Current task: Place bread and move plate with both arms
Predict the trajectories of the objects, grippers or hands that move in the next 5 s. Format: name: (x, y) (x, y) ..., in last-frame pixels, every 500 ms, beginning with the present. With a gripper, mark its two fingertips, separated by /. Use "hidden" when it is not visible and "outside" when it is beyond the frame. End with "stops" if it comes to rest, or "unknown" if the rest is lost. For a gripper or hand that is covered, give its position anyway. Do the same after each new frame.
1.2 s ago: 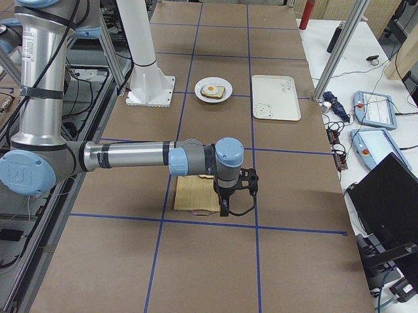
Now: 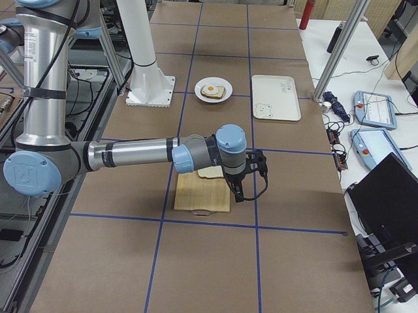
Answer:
plain bread slice: (212, 171) (212, 171) (212, 171) (212, 171) (212, 171) (212, 171) (212, 171) (212, 171) (215, 167) (219, 162) hidden
robot's right gripper: (234, 178)/(239, 199) (236, 175)/(242, 196) (231, 169)/(233, 189) (220, 172)/(220, 189) (221, 169)/(222, 182) (221, 172)/(222, 180) (221, 174)/(221, 177) (221, 174)/(221, 175) (223, 168)/(223, 168) (226, 155)/(226, 155) (232, 144)/(232, 144)

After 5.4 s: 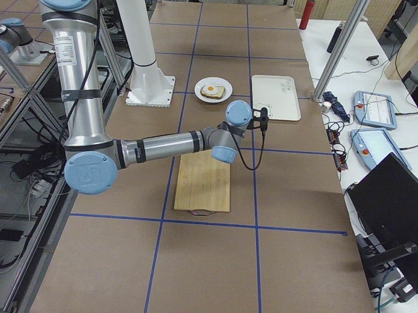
robot's left gripper: outside outside outside outside/(238, 0) outside/(238, 0) outside/(238, 0) outside/(238, 0) outside (245, 3)/(242, 6) (244, 17)/(242, 18) (235, 35)/(234, 35)
robot's right gripper: (243, 122)/(243, 122) (244, 92)/(244, 92) (230, 75)/(230, 75) (217, 76)/(217, 76) (216, 83)/(216, 83) (217, 91)/(217, 91) (220, 88)/(220, 96) (232, 84)/(231, 99) (251, 104)/(252, 118) (257, 138)/(263, 154) (237, 186)/(244, 206)

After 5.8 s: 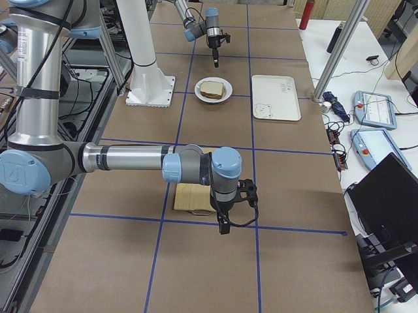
plain bread slice: (212, 88) (212, 88) (212, 88) (212, 88) (212, 88) (209, 89) (209, 89) (212, 87) (216, 86) (228, 84) (251, 80)
white round plate: (214, 90) (214, 90) (214, 90) (214, 90) (214, 90) (213, 91) (214, 90) (217, 89) (221, 88) (232, 86) (253, 81)
bread slice with fried egg: (213, 91) (213, 91) (213, 91) (213, 91) (213, 92) (212, 92) (213, 92) (216, 91) (219, 90) (230, 87) (253, 83)
robot's left gripper: (218, 69)/(217, 68) (215, 77)/(214, 77) (214, 80)/(214, 79) (210, 82)/(210, 82) (209, 84)/(209, 83) (208, 86)/(208, 85) (207, 86)/(207, 85) (207, 84)/(207, 84) (209, 82)/(210, 81) (219, 78)/(219, 78) (237, 74)/(237, 73)

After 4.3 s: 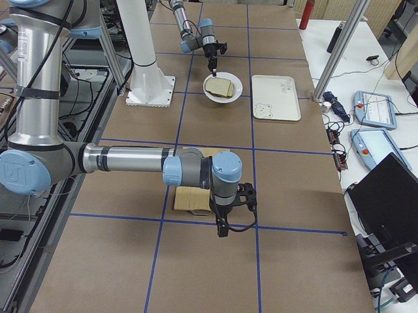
plain bread slice: (218, 85) (242, 82) (263, 81) (277, 87) (278, 90) (279, 93) stops
white round plate: (223, 87) (245, 83) (264, 82) (276, 87) (277, 90) (277, 93) stops
bread slice with fried egg: (221, 89) (244, 85) (264, 83) (277, 89) (278, 92) (279, 95) stops
robot's left gripper: (214, 80)/(214, 79) (229, 75)/(229, 74) (250, 76)/(251, 76) (262, 84)/(263, 84) (264, 88)/(265, 87) (256, 90)/(263, 86) (245, 83)/(252, 78) (239, 70)/(241, 69) (244, 42)/(241, 47) (246, 17)/(240, 23) outside

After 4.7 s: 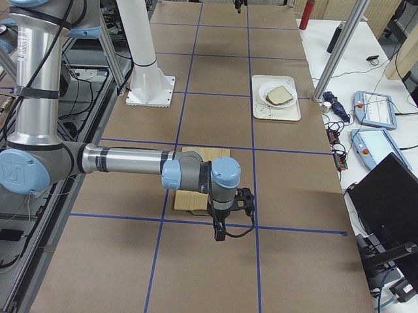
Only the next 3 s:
robot's left gripper: (244, 5)/(238, 12) outside outside stops

